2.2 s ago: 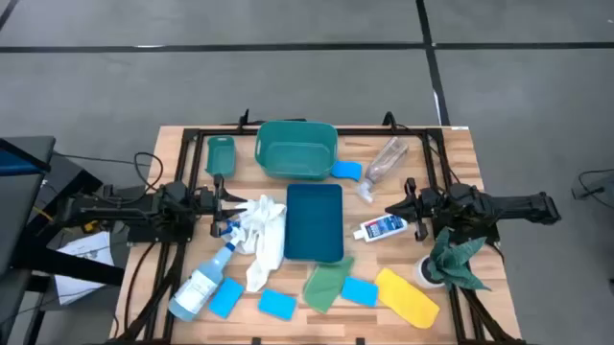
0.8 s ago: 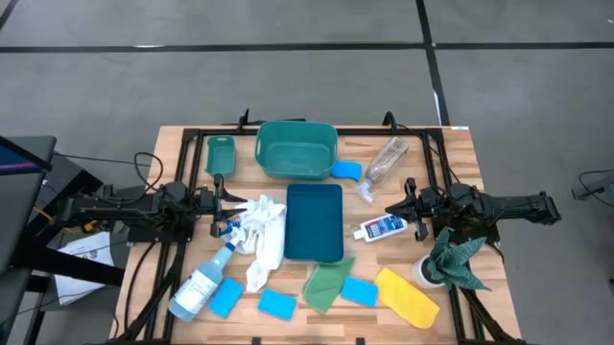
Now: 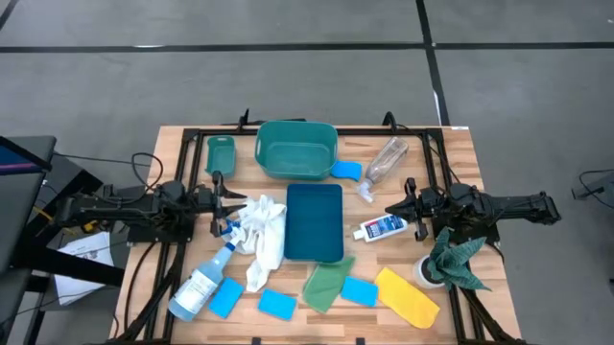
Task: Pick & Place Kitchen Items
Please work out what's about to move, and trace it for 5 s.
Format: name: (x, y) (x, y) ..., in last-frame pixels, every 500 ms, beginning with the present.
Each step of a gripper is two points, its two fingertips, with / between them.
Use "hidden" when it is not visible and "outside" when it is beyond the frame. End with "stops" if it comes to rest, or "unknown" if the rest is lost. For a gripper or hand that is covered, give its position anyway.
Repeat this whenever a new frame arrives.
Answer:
robot's left gripper: (247, 197)/(247, 204) (235, 178)/(233, 181) (205, 154)/(200, 156) (195, 142)/(190, 146) (201, 127)/(198, 132) (229, 115)/(233, 131) (257, 163)/(265, 185) (265, 197)/(265, 220) (266, 211)/(267, 232) (260, 213)/(262, 233) (258, 214)/(261, 234)
robot's right gripper: (385, 210)/(385, 210) (385, 210)/(385, 210) (386, 208)/(386, 208) (419, 180)/(419, 180) (453, 160)/(452, 159) (474, 155)/(454, 140) (476, 156)/(452, 136) stops

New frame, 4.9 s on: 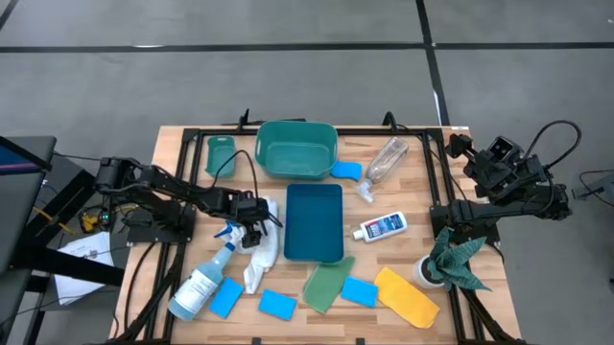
white cloth: (260, 240) (260, 240) (259, 241) (260, 240) (263, 234) (264, 219) (272, 202) (280, 172) (310, 138) (324, 100) (312, 111)
robot's left gripper: (258, 214)/(261, 234) (259, 215)/(261, 229) (261, 227)/(261, 228) (262, 228)/(262, 228) (269, 219)/(269, 220) (262, 207)/(262, 207) (270, 189)/(270, 189) (275, 159)/(276, 159) (304, 128)/(305, 128) (317, 93)/(318, 94) (310, 100)/(310, 100)

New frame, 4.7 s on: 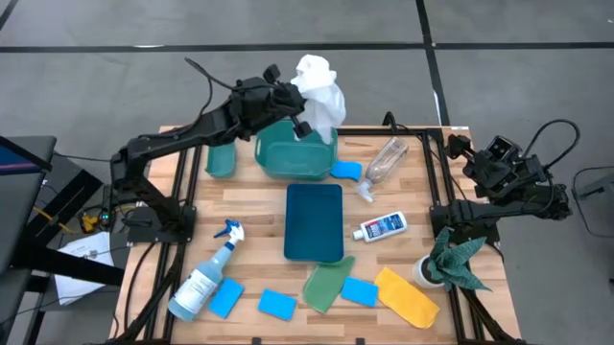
white cloth: (318, 96) (309, 121) (298, 140) (297, 152) stops
robot's left gripper: (313, 89)/(313, 89) (306, 114)/(306, 114) (297, 136)/(297, 136) (302, 152)/(302, 152) (300, 154)/(301, 156) (296, 140)/(300, 145) (292, 129)/(300, 140) (300, 132)/(302, 133) (296, 162)/(296, 162) (301, 154)/(301, 154) (262, 186)/(262, 186)

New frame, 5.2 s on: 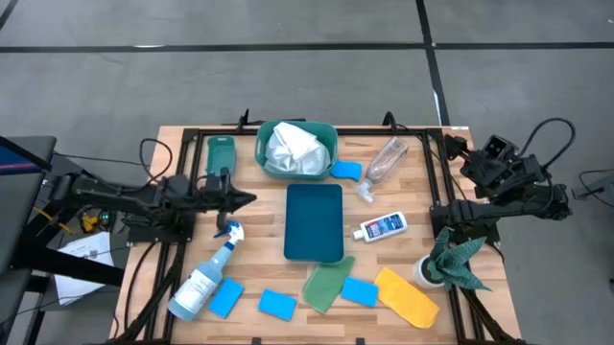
robot's left gripper: (255, 196)/(255, 196) (241, 196)/(241, 196) (245, 201)/(245, 201) (248, 204)/(248, 204) stops
robot's right gripper: (469, 152)/(444, 137) (464, 154)/(441, 138) (464, 158)/(439, 142) (422, 144)/(407, 128) (401, 91)/(395, 92) (354, 88)/(355, 91) (327, 103)/(326, 100) (330, 128)/(317, 109) (377, 143)/(367, 117) (406, 151)/(392, 126) (431, 199)/(404, 177)

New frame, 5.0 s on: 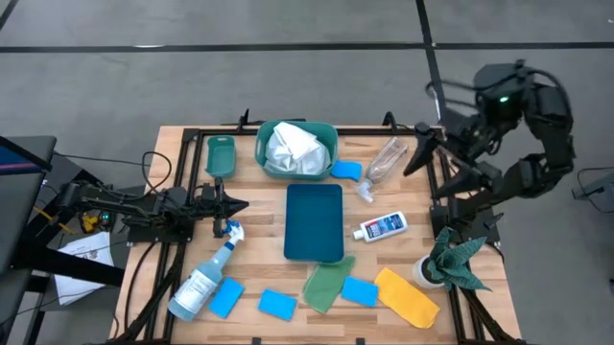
robot's right gripper: (431, 199)/(404, 177) (408, 244)/(389, 225) (366, 261)/(367, 236) (376, 282)/(376, 252) (381, 270)/(378, 242) (373, 259)/(366, 233) (373, 256)/(364, 233) (366, 252)/(357, 231) (363, 243)/(356, 223) (362, 248)/(355, 230) (363, 241)/(358, 228)

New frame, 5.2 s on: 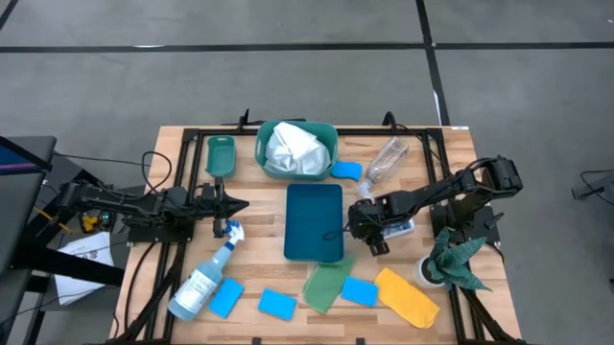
small white bottle with blue label: (390, 228) (394, 226) (397, 226) (390, 229) (376, 234) (361, 236) (339, 221) (323, 205) (324, 195) (331, 195) (334, 196)
robot's right gripper: (363, 240)/(360, 231) (362, 234)/(361, 227) (366, 219)/(367, 213) (359, 220)/(361, 214) (350, 225)/(352, 219) (343, 210)/(346, 204) (322, 200)/(324, 194) (304, 192)/(305, 185) (315, 181)/(315, 173) (331, 181)/(331, 174) (329, 185)/(329, 178)

